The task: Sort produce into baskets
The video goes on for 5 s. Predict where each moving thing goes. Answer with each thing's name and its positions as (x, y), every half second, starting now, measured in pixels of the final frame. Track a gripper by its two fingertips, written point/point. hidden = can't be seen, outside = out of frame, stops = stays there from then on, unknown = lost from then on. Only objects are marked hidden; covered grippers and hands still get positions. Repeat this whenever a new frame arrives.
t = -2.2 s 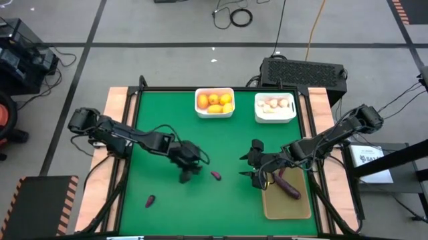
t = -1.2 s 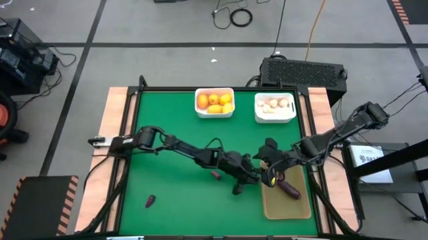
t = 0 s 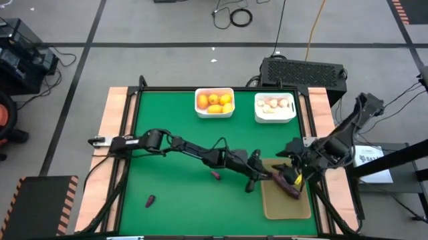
small purple eggplant: (150, 201) (150, 201) (150, 201) (150, 201) (150, 201) hidden hidden hidden hidden hidden (251, 181)
robot's left gripper: (272, 175)/(272, 178) (275, 176)/(275, 181) (262, 167)/(260, 176) (206, 160)/(204, 169) (163, 170)/(164, 179) (150, 194)/(155, 200) (149, 196)/(154, 202) (148, 199)/(153, 204) (156, 198)/(158, 202) (210, 179)/(210, 184) (261, 184)/(260, 189)
robot's right gripper: (272, 166)/(276, 156) (271, 163)/(275, 152) (271, 163)/(274, 152) (267, 157)/(272, 146) (256, 153)/(261, 142) (250, 152)/(256, 140) (249, 153)/(254, 142) (247, 153)/(253, 142) (247, 153)/(252, 142) (247, 161)/(251, 150) (261, 159)/(268, 150)

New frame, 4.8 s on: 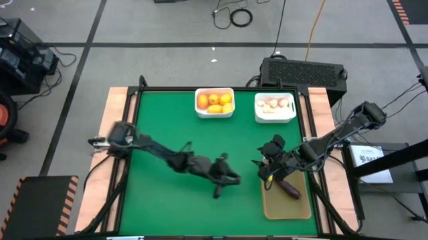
small purple eggplant: (237, 180) (271, 182) hidden hidden hidden (267, 182) (267, 182) (267, 182) (267, 182) hidden hidden
small purple eggplant: hidden (216, 175) (216, 175) hidden hidden hidden hidden (248, 179) (268, 181) (274, 187) (276, 188)
robot's left gripper: (238, 179)/(238, 184) (279, 182)/(278, 187) (281, 180)/(280, 187) (271, 176)/(269, 186) (226, 167)/(223, 176) (218, 171)/(214, 179) (219, 172)/(217, 179) (250, 175)/(248, 180) (275, 182)/(273, 187) (278, 185)/(276, 191) (264, 174)/(260, 183)
robot's right gripper: (252, 161)/(257, 150) (274, 161)/(281, 152) (276, 161)/(283, 152) (275, 163)/(281, 153) stops

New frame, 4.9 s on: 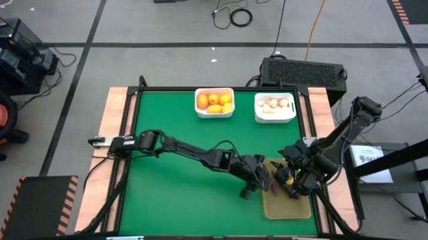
robot's left gripper: (272, 180)/(269, 190) (224, 136)/(221, 145) (179, 110)/(181, 119) (164, 117)/(167, 125) (161, 120)/(162, 127) (164, 127)/(164, 135) stops
robot's right gripper: (271, 161)/(278, 152) (270, 158)/(277, 149) (263, 146)/(270, 137) (259, 138)/(263, 125) (268, 132)/(268, 131) (266, 139)/(266, 139) (265, 145)/(265, 145) stops

